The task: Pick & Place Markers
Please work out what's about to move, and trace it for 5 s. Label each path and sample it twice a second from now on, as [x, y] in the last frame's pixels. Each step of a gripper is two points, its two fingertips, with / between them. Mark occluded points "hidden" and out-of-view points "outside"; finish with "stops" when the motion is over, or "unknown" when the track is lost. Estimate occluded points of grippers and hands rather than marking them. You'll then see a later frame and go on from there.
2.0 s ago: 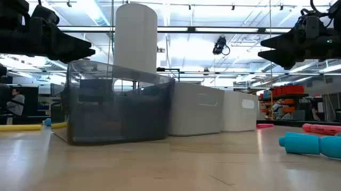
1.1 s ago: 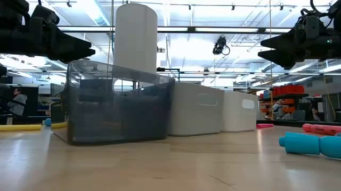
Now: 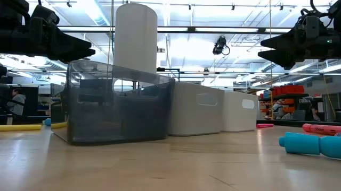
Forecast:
robot's left gripper: [96, 53]/[91, 46] [96, 53]/[91, 46] [96, 53]/[91, 46] [96, 53]/[91, 46] [96, 52]/[92, 45] [91, 29]/[87, 19] [87, 16]/[81, 1] [96, 8]/outside [99, 5]/outside [98, 8]/outside [87, 17]/[80, 3]

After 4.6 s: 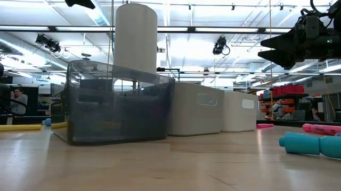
robot's left gripper: [95, 9]/outside [86, 20]/[79, 6] [79, 33]/[69, 22] [79, 39]/[67, 30] [84, 44]/[69, 36] [87, 48]/[72, 41] [81, 63]/[66, 57] [79, 77]/[63, 72] [77, 92]/[60, 89] [73, 106]/[56, 105] [75, 119]/[57, 120]

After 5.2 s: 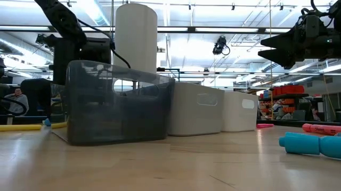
blue marker: [59, 123] [59, 123] [59, 123] [60, 122] [65, 116] [74, 100] [79, 77] [74, 51] [61, 28] [54, 12] [60, 8]
robot's left gripper: [76, 124]/[58, 126] [74, 126]/[58, 127] [71, 126]/[61, 127] [68, 126]/[64, 127] [73, 118]/[69, 118] [81, 103]/[77, 104] [85, 80]/[81, 80] [81, 53]/[77, 51] [68, 30]/[62, 27] [53, 17]/[45, 13] [67, 11]/[59, 8]

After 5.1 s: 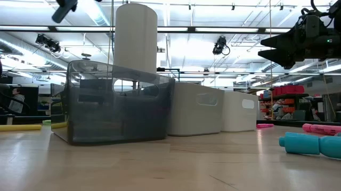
blue marker: [65, 7] [97, 3] [112, 2] [119, 18] [120, 43] [117, 79] [118, 104] [118, 116] [119, 121] [119, 125] [120, 125]
robot's left gripper: [73, 10]/[65, 7] [107, 4]/[100, 1] [123, 0]/outside [120, 23]/[113, 21] [121, 50]/[114, 48] [120, 81]/[112, 81] [118, 106]/[111, 106] [121, 121]/[113, 122] [127, 121]/[110, 123] [132, 119]/[107, 123] [132, 119]/[104, 124]

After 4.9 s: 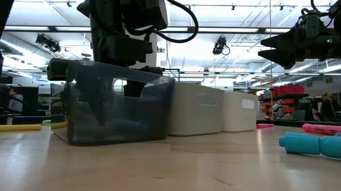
robot's left gripper: [132, 119]/[104, 124] [136, 100]/[110, 104] [135, 61]/[115, 60] [128, 33]/[117, 24] [120, 26]/[124, 11] [106, 29]/[115, 15] [82, 21]/[91, 9] [56, 10]/outside [35, 21]/[41, 10] [31, 22]/[37, 11] [26, 44]/[33, 37]

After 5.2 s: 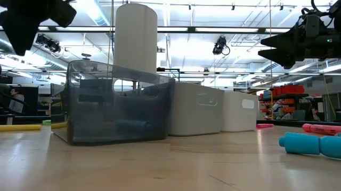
yellow marker: [16, 128] [16, 128] [16, 128] [16, 128] [16, 128] [16, 128] [16, 128] [13, 125] [14, 103] [20, 70] [26, 37]
robot's left gripper: [21, 55]/[27, 49] [6, 81]/[13, 78] outside/[2, 106] outside outside outside outside outside outside [3, 70]/[2, 69] [15, 38]/[14, 36]

